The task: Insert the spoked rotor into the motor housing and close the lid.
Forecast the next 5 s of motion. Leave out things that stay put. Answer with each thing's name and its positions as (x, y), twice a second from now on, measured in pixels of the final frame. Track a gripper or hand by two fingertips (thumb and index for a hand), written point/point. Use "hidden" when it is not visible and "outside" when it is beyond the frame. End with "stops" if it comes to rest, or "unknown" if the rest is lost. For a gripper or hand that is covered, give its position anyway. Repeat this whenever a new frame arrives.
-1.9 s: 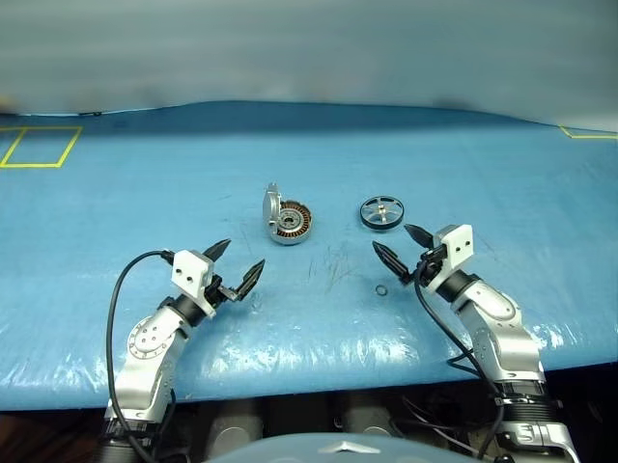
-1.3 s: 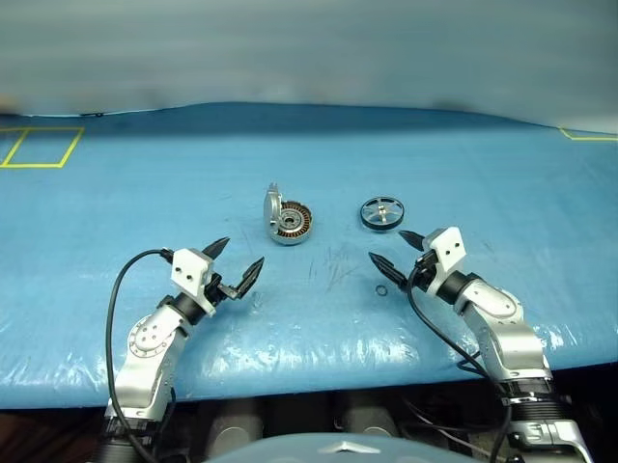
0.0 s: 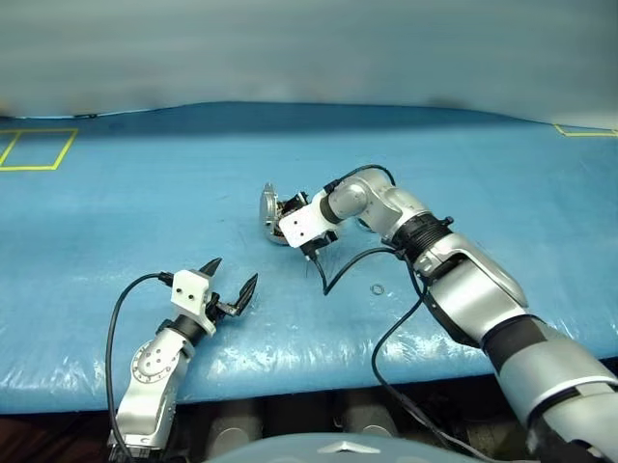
motor housing with hinged lid: (285, 218) (294, 226) (306, 235) (321, 245) (339, 251) (329, 251) (308, 256) (310, 256) (313, 256) (343, 251) (430, 248)
left gripper: (221, 258)/(257, 274) (224, 257)/(260, 274) (227, 257)/(264, 274) (232, 256)/(268, 274) (238, 256)/(273, 274) (232, 259)/(268, 276) (222, 261)/(258, 278) (233, 254)/(268, 274) (242, 249)/(276, 271) stops
right gripper: (281, 230)/(279, 205) (287, 240)/(287, 220) (297, 252)/(299, 236) (311, 264)/(315, 250) (326, 268)/(336, 248) (311, 267)/(322, 247) (282, 269)/(289, 237) (317, 263)/(336, 238) (348, 266)/(378, 245) (357, 294)/(389, 271) (357, 292)/(388, 268)
human hand: outside outside outside outside outside outside outside outside (348, 222)/(342, 221) (359, 244)/(358, 228) (467, 276)/(472, 261)

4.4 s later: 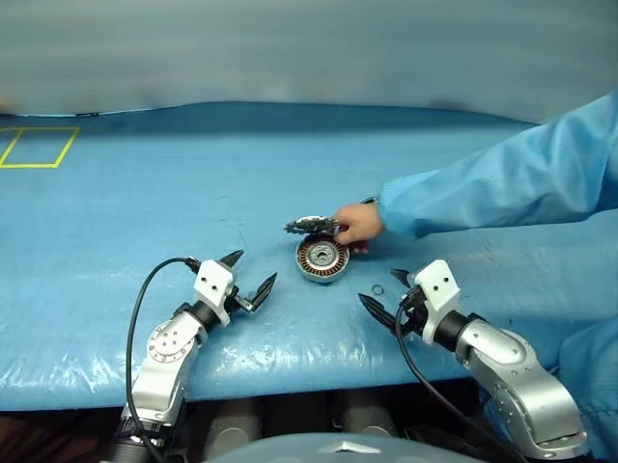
motor housing with hinged lid: (321, 253) (431, 245) (425, 259) (426, 261) (426, 261) (428, 262) (429, 264) (324, 254) (310, 263) stops
left gripper: (243, 250)/(277, 273) (246, 249)/(280, 272) (246, 249)/(280, 272) (246, 251)/(279, 274) (245, 251)/(278, 273) (244, 251)/(277, 273) (242, 252)/(275, 274) (241, 255)/(274, 276) (234, 258)/(267, 278) (240, 260)/(272, 281) (247, 261)/(278, 286)
right gripper: (358, 294)/(390, 271) (352, 293)/(383, 269) (375, 287)/(406, 265) (406, 289)/(431, 263) (397, 298)/(424, 270) (410, 289)/(423, 267) (413, 290)/(424, 270) (331, 280)/(325, 260) (322, 284)/(313, 265) (335, 288)/(338, 265) (351, 294)/(369, 264)
human hand: (337, 239)/(334, 223) (447, 262)/(455, 248) (546, 333)/(543, 314) outside outside outside outside outside outside outside outside

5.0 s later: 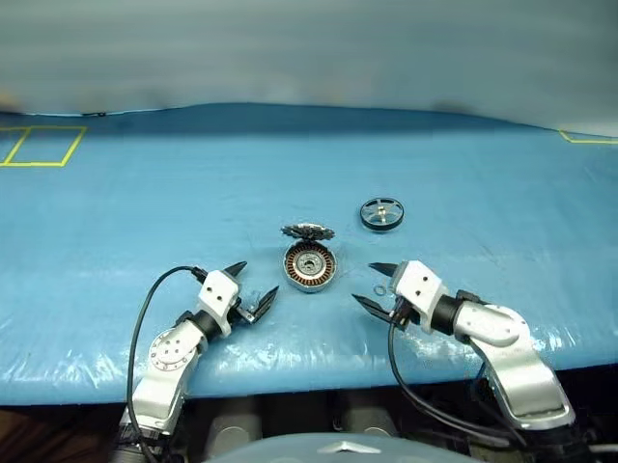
small metal washer: (380, 290) (379, 291) (377, 291) (341, 279) (308, 267) stops
left gripper: (247, 261)/(278, 286) (255, 264)/(284, 292) (261, 268)/(289, 299) stops
right gripper: (351, 294)/(369, 264) (362, 294)/(375, 275) (369, 294)/(375, 287) (336, 284)/(343, 273) (303, 272)/(309, 260) (300, 267)/(305, 259) (302, 265)/(306, 258) (304, 261)/(307, 257) (305, 260)/(309, 255) (300, 265)/(307, 254) (295, 270)/(306, 253)

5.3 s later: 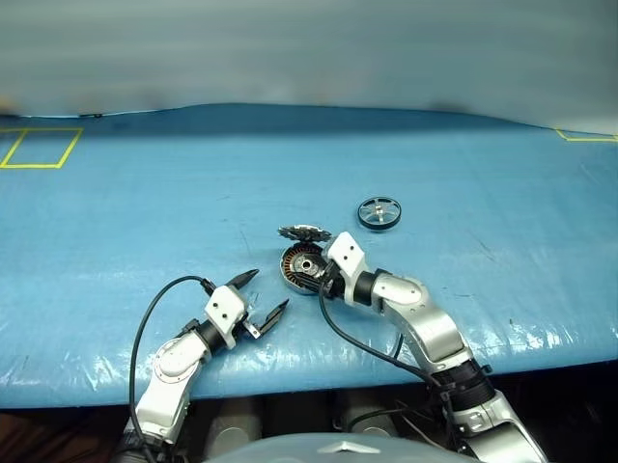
right gripper: (292, 273)/(305, 253) (299, 266)/(307, 254) (303, 263)/(306, 258) (306, 266)/(308, 260) (305, 264)/(307, 259) (304, 265)/(307, 260) (304, 267)/(307, 262) (304, 266)/(307, 261) (305, 265)/(307, 260) (306, 266)/(309, 260) (354, 242)/(359, 233)

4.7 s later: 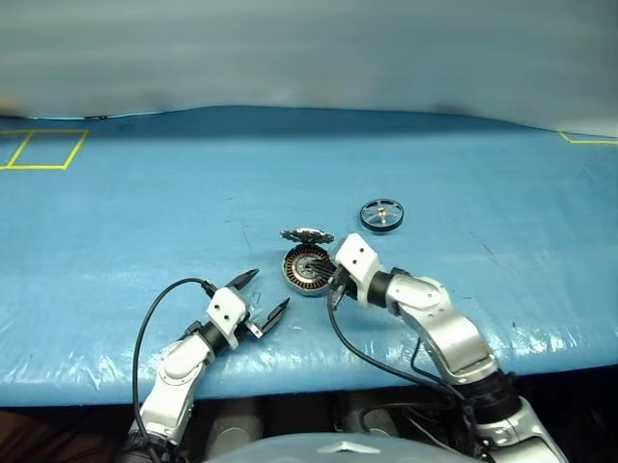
spoked rotor: (380, 215) (380, 215) (381, 214) (381, 213) (381, 213) (381, 213) (381, 212) (380, 211) (381, 211) (388, 217) (361, 291)
right gripper: (307, 265)/(310, 260) (385, 227)/(391, 215) (383, 221)/(388, 212) (383, 221)/(387, 214) (383, 221)/(387, 215) (383, 222)/(388, 216) (384, 221)/(388, 215) (378, 222)/(382, 216) (382, 224)/(386, 218) (392, 233)/(395, 227) (372, 305)/(375, 300)

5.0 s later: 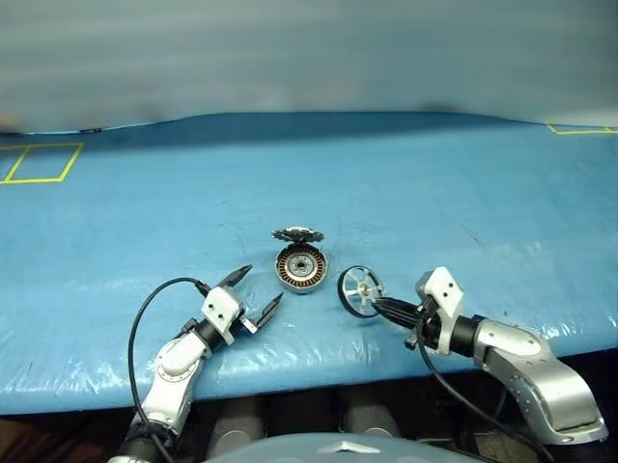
spoked rotor: (361, 291) (321, 272) (313, 264) (310, 265) (306, 267) stops
left gripper: (252, 265)/(283, 293) (255, 266)/(286, 295) (255, 266)/(286, 295) (255, 270)/(286, 298) (256, 274)/(287, 302) (256, 277)/(288, 306) stops
right gripper: (372, 305)/(375, 300) (332, 285)/(334, 280) (323, 276)/(326, 271) (317, 273)/(321, 266) (307, 271)/(315, 258) (301, 263)/(305, 256) (307, 260)/(310, 255) (311, 258)/(314, 253) (319, 259)/(322, 254) (353, 246)/(356, 242) (338, 246)/(341, 242)

